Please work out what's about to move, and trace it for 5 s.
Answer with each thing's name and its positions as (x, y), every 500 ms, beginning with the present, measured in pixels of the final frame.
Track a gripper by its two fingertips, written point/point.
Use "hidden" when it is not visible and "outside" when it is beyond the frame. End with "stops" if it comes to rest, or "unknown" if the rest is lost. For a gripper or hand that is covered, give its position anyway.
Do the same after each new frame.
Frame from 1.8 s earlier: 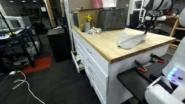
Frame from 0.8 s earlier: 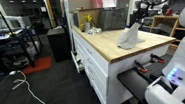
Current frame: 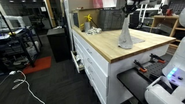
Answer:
gripper: (126, 17)/(126, 17) (131, 22)/(126, 22) (151, 33)/(141, 34) (146, 36)/(141, 35) (138, 32)/(135, 32) (132, 27)/(125, 27) (132, 25)/(123, 25) (125, 31)/(117, 30) (128, 30)/(119, 28) (125, 25)/(116, 24) (121, 27)/(112, 27)

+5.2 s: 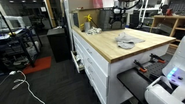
grey towel: (128, 40) (128, 40) (128, 40) (128, 40) (128, 40) (128, 40) (128, 40) (126, 39) (123, 41) stops
gripper: (120, 28)/(112, 28) (120, 31)/(111, 32) (118, 35)/(110, 36) (120, 36)/(111, 37) (117, 38)/(111, 39) (114, 39)/(113, 39) (114, 39)/(113, 39) (108, 32)/(108, 32) (104, 27)/(100, 27) (109, 28)/(102, 30) (113, 37)/(108, 38)

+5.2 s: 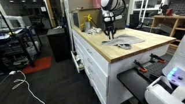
grey towel: (123, 41) (123, 41) (123, 41) (123, 41) (123, 41) (123, 41) (123, 41) (123, 41) (122, 41) (121, 41) (119, 41)
gripper: (113, 39)/(110, 39) (111, 40)/(111, 40) (108, 41)/(108, 41) (106, 43)/(106, 43) (103, 42)/(103, 42) (98, 38)/(98, 38) (104, 40)/(104, 40) (109, 40)/(109, 40) (107, 42)/(107, 42) (102, 42)/(102, 42) (98, 41)/(98, 41)

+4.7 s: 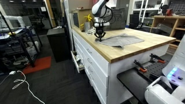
grey towel: (120, 40) (118, 41) (115, 41) (114, 41) stops
gripper: (101, 42)/(100, 42) (97, 40)/(97, 40) (94, 39)/(94, 39) (99, 37)/(96, 37) (108, 33)/(102, 33) (110, 34)/(102, 33) (106, 33)/(100, 33) (107, 38)/(102, 37) (106, 38)/(104, 37) (105, 37)/(105, 37) (105, 35)/(104, 35)

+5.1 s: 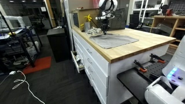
grey towel: (113, 40) (113, 41) (113, 41) (113, 41) (113, 41) (112, 40) (111, 39) (109, 38) (109, 40) stops
gripper: (105, 35)/(104, 35) (105, 35)/(104, 35) (105, 35)/(104, 35) (107, 35)/(104, 34) (106, 35)/(105, 35) (106, 34)/(106, 34) (104, 30)/(104, 30) (100, 25)/(100, 25) (101, 26)/(98, 25) (105, 31)/(100, 30) (113, 34)/(107, 32)

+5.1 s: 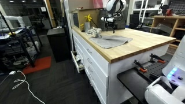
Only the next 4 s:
gripper: (114, 33)/(108, 31) (113, 28)/(108, 27) (108, 28)/(108, 28) (106, 29)/(106, 29) (106, 29)/(106, 29) (108, 29)/(105, 29) (106, 30)/(106, 30) (106, 32)/(106, 32) (106, 34)/(106, 34)

